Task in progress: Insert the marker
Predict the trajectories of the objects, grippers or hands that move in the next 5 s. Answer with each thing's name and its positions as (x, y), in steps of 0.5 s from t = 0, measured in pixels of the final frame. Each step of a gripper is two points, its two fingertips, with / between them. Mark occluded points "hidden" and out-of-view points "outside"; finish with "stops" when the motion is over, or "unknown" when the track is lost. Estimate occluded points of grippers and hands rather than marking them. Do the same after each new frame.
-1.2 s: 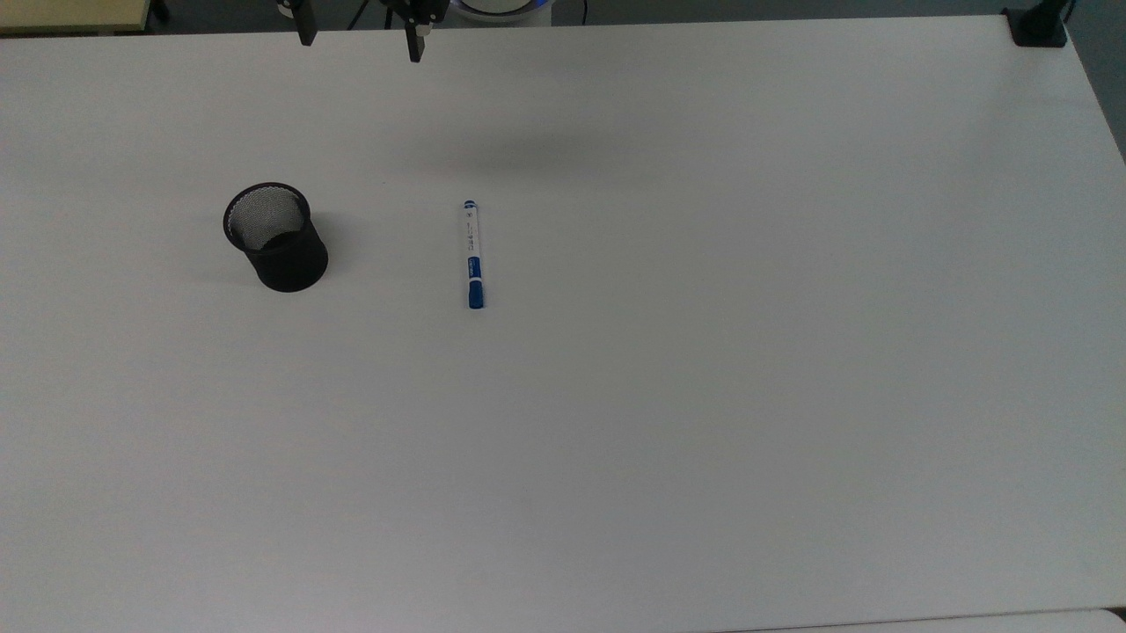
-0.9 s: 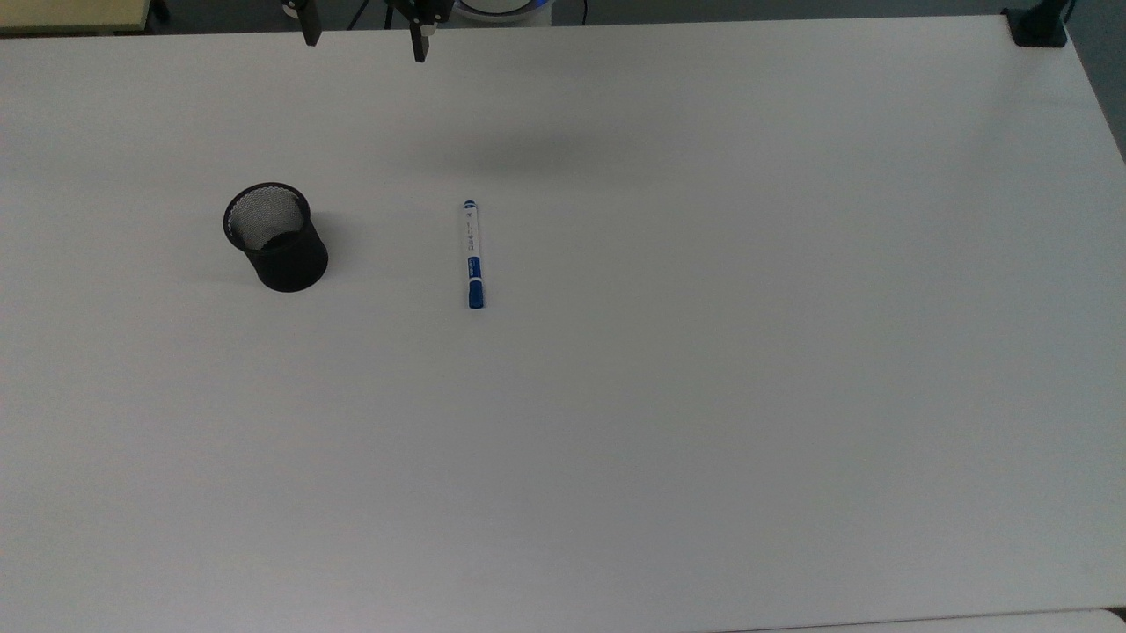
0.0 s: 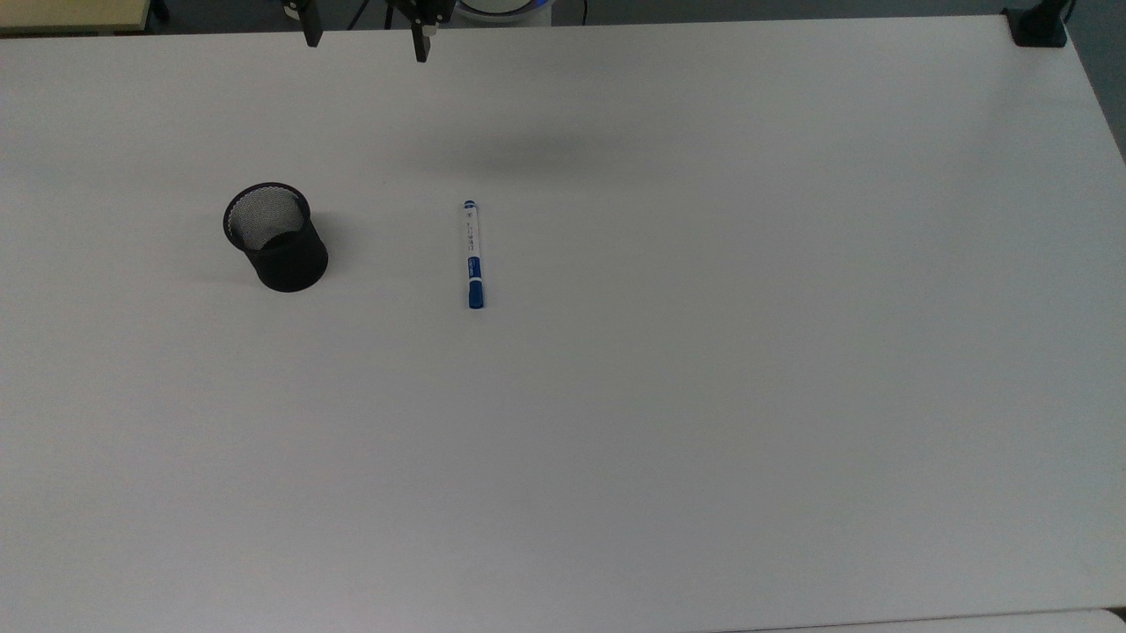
blue and white marker: (473, 255) (473, 255) (473, 255) (473, 255) (473, 255) (473, 257) (417, 235) (259, 181) (228, 215) (244, 231) (266, 241)
gripper: (319, 42)/(418, 56) (339, 85)/(435, 81) (392, 180)/(477, 180) (404, 259)/(480, 261) (441, 285)/(503, 290) (467, 297)/(481, 299) (406, 268)/(423, 271) (242, 194)/(261, 199) (200, 232)/(218, 237) (219, 249)/(236, 254) (227, 257)/(260, 265)

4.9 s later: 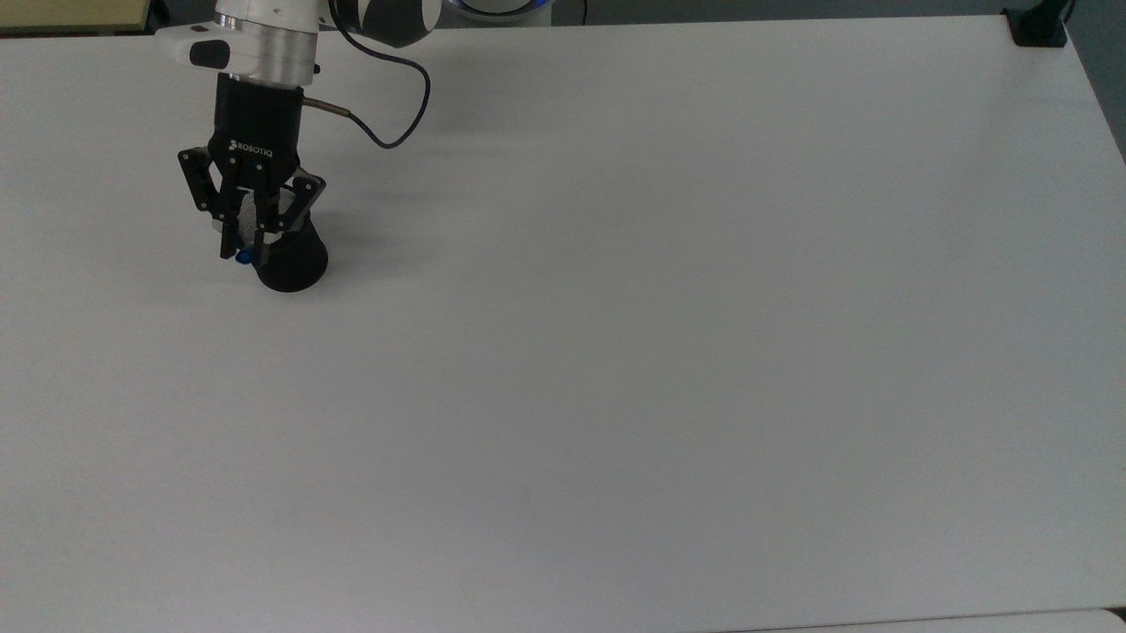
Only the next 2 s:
gripper: (232, 259)/(258, 265) (193, 224)/(267, 246) (204, 146)/(292, 178) (303, 66)/(391, 97) (333, 66)/(425, 88)

